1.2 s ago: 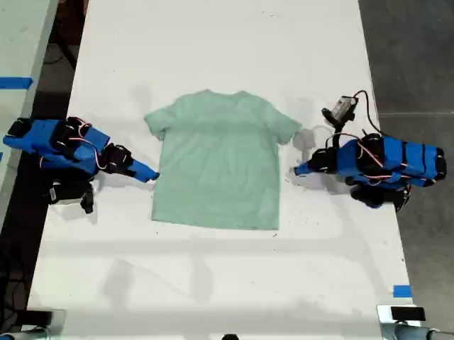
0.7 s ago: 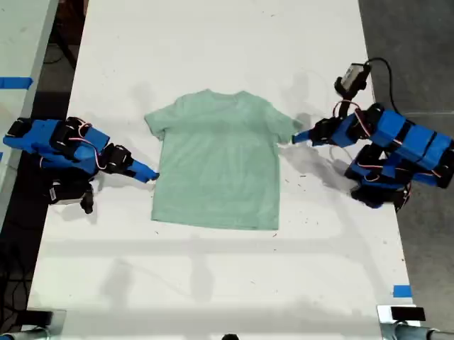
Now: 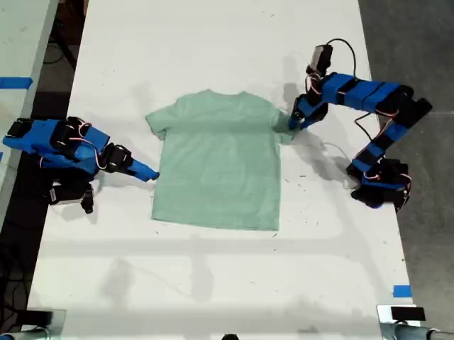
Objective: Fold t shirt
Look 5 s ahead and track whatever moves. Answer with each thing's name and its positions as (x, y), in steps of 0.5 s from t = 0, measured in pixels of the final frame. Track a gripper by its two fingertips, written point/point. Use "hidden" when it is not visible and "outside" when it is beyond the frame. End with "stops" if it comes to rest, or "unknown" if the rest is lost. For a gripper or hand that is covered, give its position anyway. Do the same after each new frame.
robot's left gripper: (151, 180)/(155, 180) (151, 180)/(155, 180) (151, 180)/(155, 180) (151, 180)/(155, 180) (152, 180)/(155, 179) (152, 180)/(155, 179) (152, 180)/(155, 179) (152, 180)/(155, 179) (148, 189)/(153, 186) (157, 168)/(157, 168) (157, 164)/(157, 164)
robot's right gripper: (302, 122)/(307, 124) (266, 116)/(268, 116) (236, 127)/(248, 126) (286, 161)/(286, 161) (296, 175)/(297, 175) (296, 174)/(296, 174) (296, 174)/(297, 174) (297, 174)/(298, 174) (298, 173)/(298, 173) (298, 173)/(298, 173) (302, 175)/(303, 175)

